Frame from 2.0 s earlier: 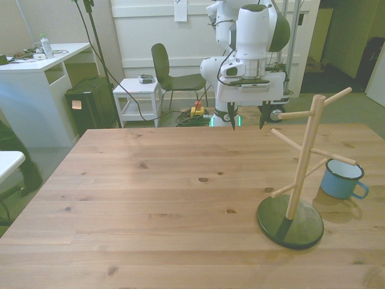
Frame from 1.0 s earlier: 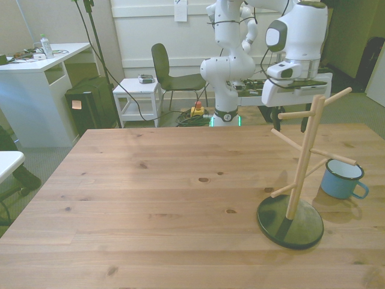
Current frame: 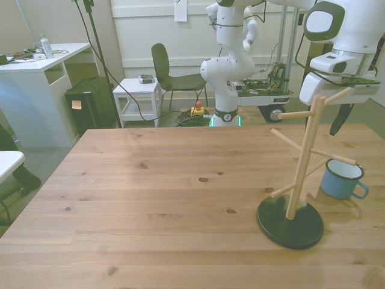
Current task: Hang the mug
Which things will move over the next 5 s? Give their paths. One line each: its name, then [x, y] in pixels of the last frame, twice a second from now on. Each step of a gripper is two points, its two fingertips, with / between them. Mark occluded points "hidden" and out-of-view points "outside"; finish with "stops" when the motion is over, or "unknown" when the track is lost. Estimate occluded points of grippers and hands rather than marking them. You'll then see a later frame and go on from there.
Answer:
blue enamel mug: [343, 179] [343, 179] [343, 179] [342, 179] [340, 178] [339, 178] [338, 179] [328, 176] [319, 168] [313, 153] [310, 147]
robot gripper: [307, 136]/[332, 135] [308, 145]/[332, 145] [321, 154]/[343, 152] [330, 164]/[350, 160] [332, 168]/[351, 164] [335, 172]/[352, 166] [335, 171]/[345, 168] [334, 170]/[339, 168] [326, 162]/[330, 160] [321, 148]/[325, 145] [319, 140]/[322, 138]

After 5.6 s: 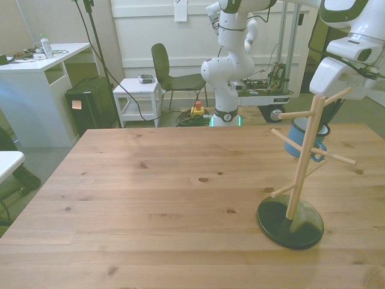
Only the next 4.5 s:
blue enamel mug: [307, 139] [310, 140] [313, 140] [311, 141] [300, 143] [294, 145] [291, 156] [295, 175] [310, 185] [303, 185]
robot gripper: [315, 132]/[319, 129] [318, 134]/[322, 131] [321, 136]/[325, 133] [320, 137]/[324, 134] [312, 137]/[316, 135] [306, 138]/[311, 135] [304, 139]/[309, 137] [301, 138]/[310, 137] [298, 136]/[314, 134] [291, 112]/[313, 112]

